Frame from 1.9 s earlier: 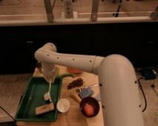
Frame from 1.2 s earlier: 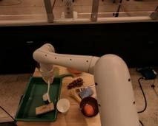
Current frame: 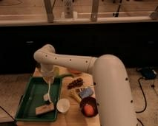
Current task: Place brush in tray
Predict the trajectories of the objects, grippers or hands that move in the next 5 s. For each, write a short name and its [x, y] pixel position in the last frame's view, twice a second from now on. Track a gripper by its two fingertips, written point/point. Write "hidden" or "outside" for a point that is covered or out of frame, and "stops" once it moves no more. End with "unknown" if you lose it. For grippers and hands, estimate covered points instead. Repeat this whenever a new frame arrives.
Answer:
white dish brush: [48, 94] [49, 94] [49, 94] [50, 94] [51, 94] [53, 93] [54, 92] stops
robot gripper: [48, 84]/[51, 84] [48, 84]/[52, 84] [48, 84]/[52, 84] [49, 85]/[52, 84] [49, 85]/[54, 84] [46, 85]/[57, 84] [44, 85]/[59, 83] [43, 84]/[61, 82] [43, 83]/[62, 82] stops

